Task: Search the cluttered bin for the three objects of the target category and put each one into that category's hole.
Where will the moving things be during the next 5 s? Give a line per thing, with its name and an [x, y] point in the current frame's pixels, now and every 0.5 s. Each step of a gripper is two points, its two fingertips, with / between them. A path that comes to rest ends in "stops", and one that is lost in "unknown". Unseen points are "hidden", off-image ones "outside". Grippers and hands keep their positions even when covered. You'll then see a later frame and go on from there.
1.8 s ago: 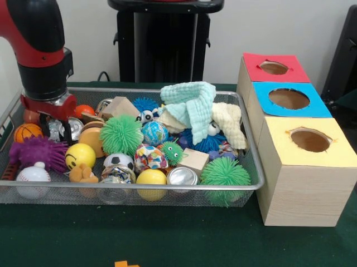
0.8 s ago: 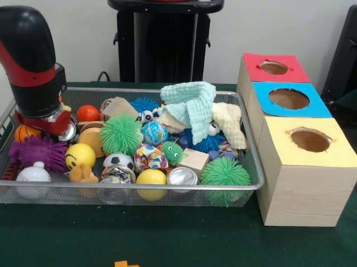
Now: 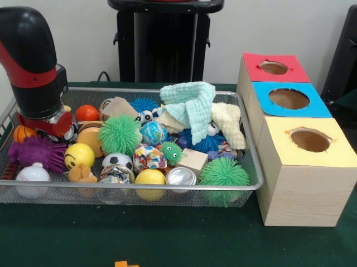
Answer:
small orange basketball: [27, 137] [22, 127] [18, 118] [20, 110] [28, 126] [28, 136] [28, 136] [27, 138] [26, 139] stops
crushed black soda can: [66, 133] [63, 132] [61, 131] [61, 132] [60, 132] [58, 132] [58, 132] [55, 134] [54, 135] stops
gripper: [60, 158]/[45, 154] [54, 146]/[38, 141] [40, 123]/[24, 119] [41, 107]/[25, 102] [42, 97]/[28, 93] [45, 105]/[31, 102] [45, 112]/[31, 108] [49, 125]/[34, 122] [51, 131]/[37, 128] [51, 131]/[37, 128] [44, 129]/[44, 129]

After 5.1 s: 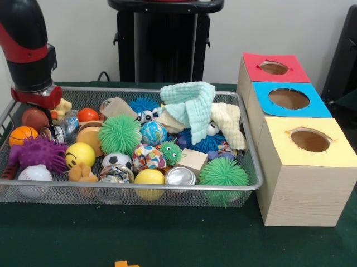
crushed clear plastic bottle: [69, 123] [69, 123] [69, 123] [69, 124] [69, 124] [69, 124] [69, 124] [69, 125] [69, 126] [70, 130] [70, 132]
gripper: [44, 129]/[44, 129] [44, 129]/[44, 129] [47, 129]/[41, 128] [50, 128]/[35, 125] [38, 106]/[23, 102] [28, 96]/[13, 91] [45, 103]/[29, 99] [67, 112]/[51, 108] [75, 116]/[59, 113] [87, 127]/[71, 125] [85, 130]/[70, 126]

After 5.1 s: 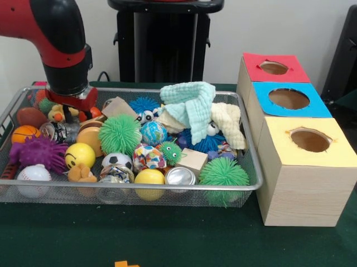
crushed black soda can: [53, 132] [52, 130] [55, 134] [55, 134] [57, 134] [65, 135] [67, 136] stops
yellow plush duck: [62, 113] [57, 111] [52, 108] [50, 108] [46, 106] [44, 104] [45, 104] [43, 104] [40, 106] [39, 108] [42, 111]
crushed clear plastic bottle: [70, 132] [68, 129] [60, 124] [58, 124] [52, 124] [48, 126] [48, 126] [48, 127] [48, 128] [48, 129] [46, 133]
gripper: [85, 130]/[70, 126] [77, 128]/[62, 124] [65, 124]/[56, 120] [64, 123]/[55, 120] [59, 122]/[53, 119] [51, 116]/[50, 115] [47, 114]/[47, 114] [46, 114]/[46, 113] [52, 121]/[39, 116] [51, 123]/[38, 117] [51, 128]/[39, 122]

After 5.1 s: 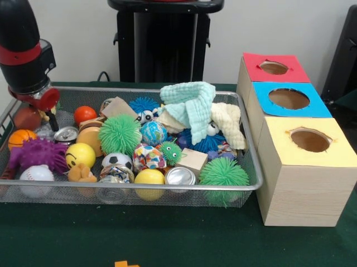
small orange basketball: [23, 144] [9, 163] [1, 174] [1, 175] [1, 174] [1, 174] [6, 171] [13, 172] stops
brown toy football: [27, 119] [11, 136] [3, 149] [3, 151] [3, 151] [4, 149] [8, 145] [14, 145] stops
purple spiky toy: [38, 156] [46, 159] [44, 161] [44, 163] [43, 163] [43, 162] [44, 161] [52, 160] stops
white baseball: [37, 181] [53, 182] [64, 182] stops
crushed black soda can: [66, 138] [65, 143] [61, 140] [61, 140] [61, 140] [61, 140] [62, 139] [67, 132] [68, 127] stops
yellow plush duck: [43, 111] [50, 116] stops
crushed clear plastic bottle: [46, 133] [34, 147] [26, 164] [26, 166] [26, 165] [26, 164] [33, 154] [41, 147] [44, 142] stops
yellow smiley ball: [80, 157] [88, 157] stops
gripper: [50, 130]/[37, 124] [40, 152]/[26, 145] [28, 165]/[26, 164] [26, 167]/[26, 167] [26, 166]/[26, 166] [26, 163]/[26, 163] [28, 154]/[28, 154] [31, 143]/[31, 143] [34, 135]/[34, 135] [37, 129]/[37, 129] [35, 128]/[35, 128]

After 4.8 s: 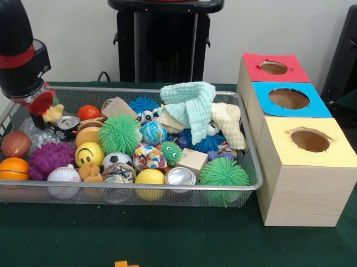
crushed clear plastic bottle: [44, 141] [46, 142] [47, 143] [48, 144] [49, 144] [51, 142] [52, 142] [52, 143] [52, 143] stops
gripper: [36, 128]/[36, 128] [29, 135]/[29, 135] [28, 141]/[24, 138] [26, 145]/[21, 143] [27, 143]/[22, 140] [20, 123]/[13, 119] [14, 114]/[5, 109] [39, 127]/[26, 120] [64, 141]/[50, 135] [67, 142]/[53, 136] [63, 146]/[49, 140]

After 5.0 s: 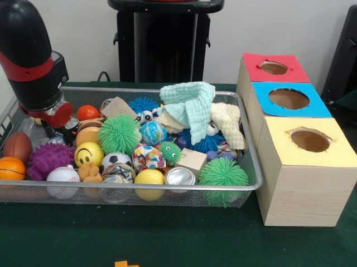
brown toy football: [18, 147] [11, 150] [9, 151] [8, 152] [8, 152] [8, 152] [8, 152] [11, 151] stops
crushed clear plastic bottle: [51, 146] [41, 149] [36, 152] [35, 154] [35, 153] [35, 152] [35, 152] [38, 150] stops
gripper: [64, 146]/[50, 140] [48, 150]/[34, 144] [39, 151]/[30, 147] [30, 149]/[30, 149] [26, 145]/[26, 145] [18, 121]/[18, 121] outside outside stops

